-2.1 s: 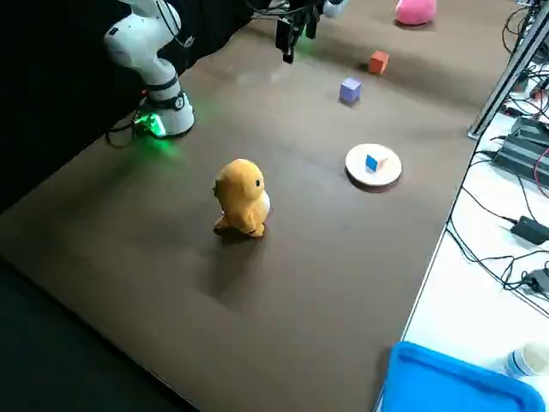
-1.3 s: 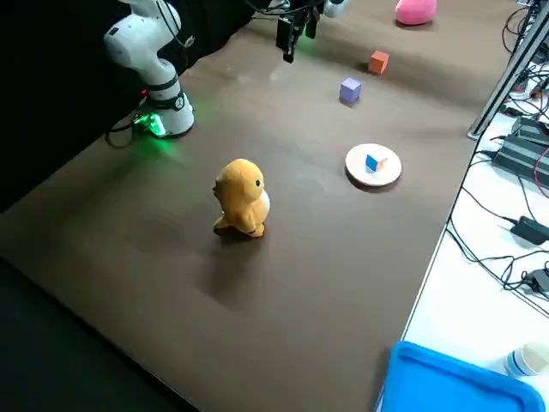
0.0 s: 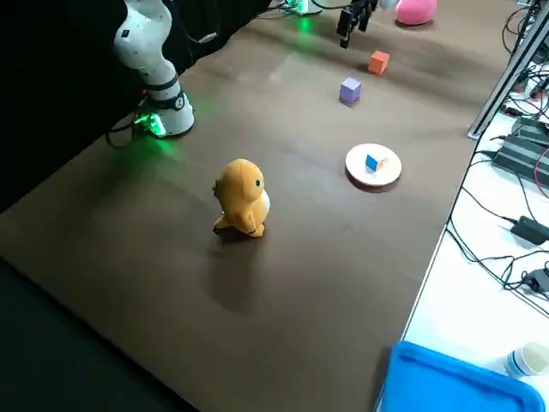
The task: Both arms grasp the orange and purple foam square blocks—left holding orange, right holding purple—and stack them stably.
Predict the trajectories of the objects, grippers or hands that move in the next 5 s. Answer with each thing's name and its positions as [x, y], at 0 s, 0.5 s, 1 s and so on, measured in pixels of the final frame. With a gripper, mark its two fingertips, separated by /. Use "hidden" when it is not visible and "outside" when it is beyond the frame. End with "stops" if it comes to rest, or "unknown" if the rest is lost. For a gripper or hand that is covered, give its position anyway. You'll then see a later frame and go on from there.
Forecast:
purple foam block: [350, 89] [350, 89] [350, 89] [350, 89] [350, 89] [350, 89] [349, 89] [349, 89] [348, 89] [354, 85] [360, 81]
left gripper: [344, 47]/[363, 31] [344, 52]/[365, 46] [345, 57]/[368, 61] [346, 63]/[371, 74] [350, 72]/[373, 82] [343, 81]/[365, 89] [341, 84]/[361, 92] [341, 85]/[358, 93] [341, 87]/[354, 94] [347, 82]/[361, 89] [353, 77]/[367, 84]
right gripper: outside outside outside [399, 6]/[418, 14] [394, 14]/[413, 20] [389, 20]/[410, 25] [385, 29]/[405, 34] [380, 39]/[400, 45] [376, 49]/[395, 55] [374, 54]/[392, 60] [373, 58]/[388, 65]

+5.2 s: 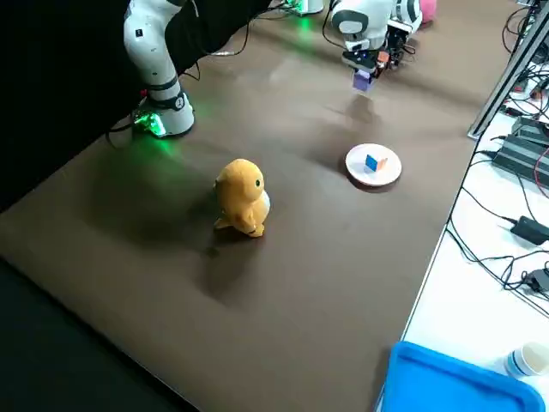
purple foam block: [363, 79] [365, 70] [367, 62] [369, 54] [367, 58] [366, 62] [364, 65] stops
orange foam block: [378, 62] [373, 67] [368, 73] [364, 78] stops
left gripper: [355, 76]/[370, 82] [357, 66]/[372, 73] [360, 57]/[375, 63] [362, 48]/[377, 54] [360, 52]/[375, 58] [358, 56]/[374, 62] [357, 59]/[372, 66] stops
right gripper: [372, 60]/[386, 67] [367, 65]/[381, 73] [362, 70]/[376, 78] [357, 75]/[371, 83] stops

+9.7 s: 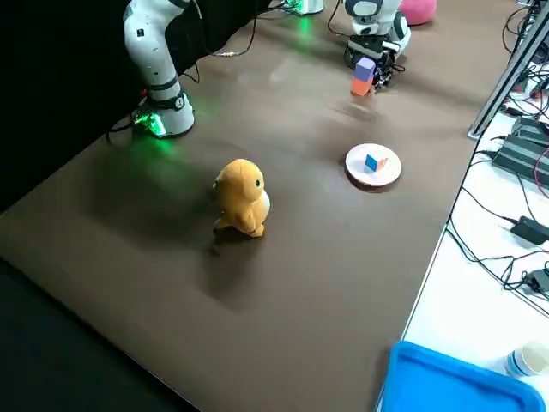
left gripper: [353, 60]/[379, 71] [355, 58]/[381, 69] [353, 51]/[381, 60] [350, 44]/[380, 50] [347, 36]/[379, 39] [327, 50]/[355, 42] [309, 58]/[335, 42] [297, 56]/[322, 38] [285, 55]/[309, 34] [285, 60]/[310, 39] [286, 65]/[312, 44]
right gripper: [353, 77]/[377, 90] [355, 77]/[378, 89] [359, 73]/[381, 85] [363, 69]/[385, 80] [368, 65]/[389, 75] [381, 55]/[404, 60] [394, 41]/[416, 44] [405, 22]/[425, 27] [417, 3]/[434, 9] outside outside

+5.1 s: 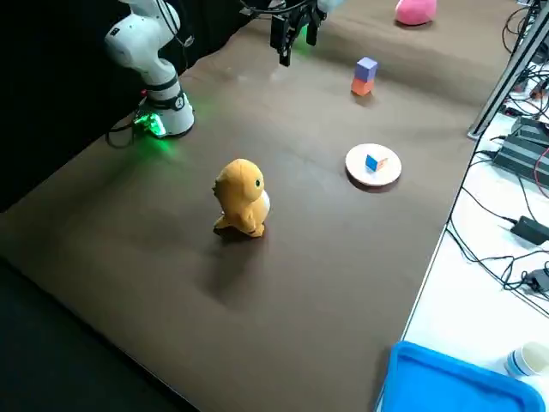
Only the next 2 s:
left gripper: [286, 65]/[312, 45] [287, 64]/[313, 44] [290, 62]/[315, 42] [293, 59]/[317, 39] [297, 56]/[319, 35]

